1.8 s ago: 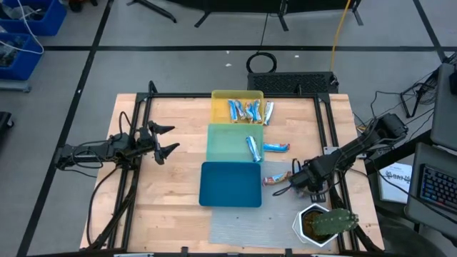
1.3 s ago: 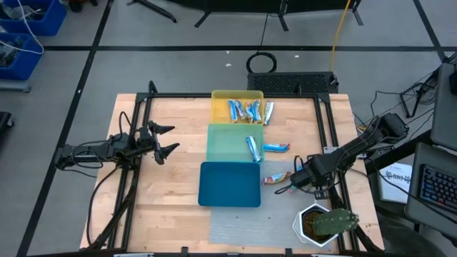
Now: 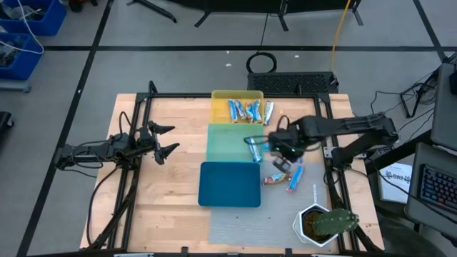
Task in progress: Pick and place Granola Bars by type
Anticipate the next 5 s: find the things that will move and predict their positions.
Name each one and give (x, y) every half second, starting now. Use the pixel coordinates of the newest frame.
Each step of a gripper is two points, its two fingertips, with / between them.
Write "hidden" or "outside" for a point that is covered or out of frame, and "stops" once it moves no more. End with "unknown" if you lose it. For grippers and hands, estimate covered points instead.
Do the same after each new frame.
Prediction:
silver and blue granola bar: (289, 158) (260, 142) (237, 135) (239, 138) (241, 141) stops
robot's right gripper: (290, 157)/(290, 156) (256, 144)/(257, 144) (234, 136)/(234, 136) (238, 140)/(238, 140) (244, 142)/(244, 142) (242, 144)/(243, 144) (242, 145)/(244, 146) (240, 145)/(246, 147) (239, 141)/(246, 142) (243, 131)/(251, 128) (252, 120)/(255, 113)

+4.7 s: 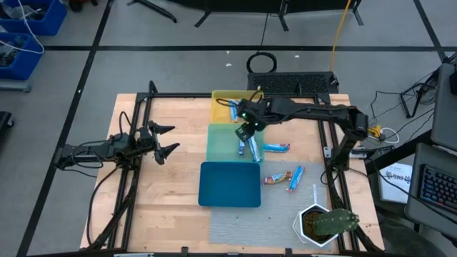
silver granola bar: hidden hidden (268, 113) (268, 113) (268, 113) (268, 113) (267, 113) (269, 113) (277, 112) (269, 115) (260, 119)
robot's right gripper: (245, 130)/(251, 125) (257, 114)/(258, 105) (268, 107)/(265, 99) (270, 104)/(275, 98) (272, 108)/(280, 108) (269, 108)/(275, 111) (263, 111)/(269, 114) (265, 113)/(269, 114) (275, 114)/(275, 114) (278, 118)/(278, 118) (260, 121)/(260, 121)

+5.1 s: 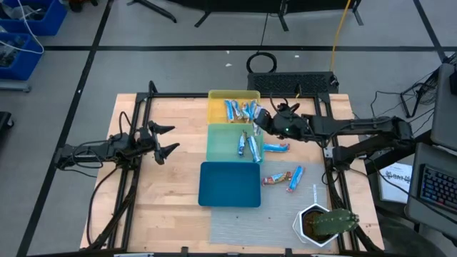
silver granola bar: (258, 120) (245, 121) (236, 129) (232, 137) (233, 143) (235, 146) stops
robot's right gripper: (255, 120)/(255, 120) (245, 115)/(245, 115) (232, 124)/(232, 124) (230, 142)/(230, 142) (232, 143)/(232, 143) (234, 147)/(235, 147) (234, 145)/(240, 145) (233, 135)/(239, 131) (266, 135)/(267, 126) (283, 149)/(281, 139) (277, 153)/(275, 142)

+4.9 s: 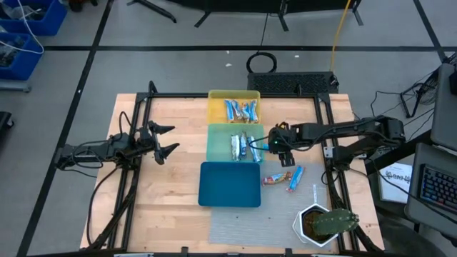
blue granola bar: (276, 148) hidden hidden hidden hidden hidden hidden (296, 141) (290, 151) (268, 157) (250, 165)
robot's right gripper: (277, 152)/(275, 141) (275, 153)/(274, 143) (274, 152)/(274, 145) (276, 150)/(276, 149) (277, 145)/(277, 145) (280, 136)/(280, 136) (290, 133)/(290, 132) (294, 141)/(294, 141) (290, 154)/(290, 154) (264, 155)/(264, 155) (246, 163)/(246, 163)

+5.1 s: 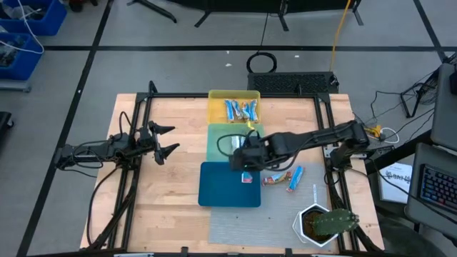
blue granola bar: (246, 166) (244, 170) (246, 176) (247, 184) (249, 187) stops
robot's right gripper: (245, 166)/(245, 166) (244, 169)/(244, 169) (246, 174)/(246, 174) (246, 186)/(246, 186) (252, 186)/(252, 186) (251, 186)/(254, 185) (249, 182)/(257, 182) (248, 169)/(255, 164) (261, 170)/(263, 161) (274, 175)/(271, 162) (282, 182)/(278, 169)

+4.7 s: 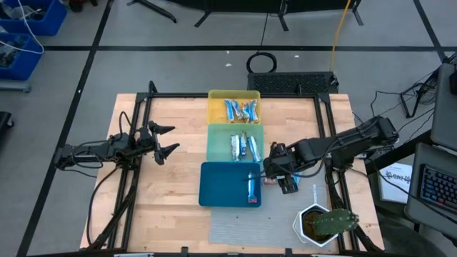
brown and blue granola bar: (276, 178) (276, 178) (276, 178) (276, 178) (277, 178) (279, 178) (279, 175) (273, 171) (264, 170) (256, 168) (247, 174)
robot's right gripper: (276, 180)/(273, 166) (281, 185)/(277, 172) (277, 186)/(273, 174) (281, 184)/(278, 174) (280, 182)/(278, 176) (282, 179)/(282, 177) (287, 176)/(287, 176) (281, 168)/(281, 168) (286, 163)/(286, 162) (262, 168)/(262, 168) (246, 174)/(246, 174)

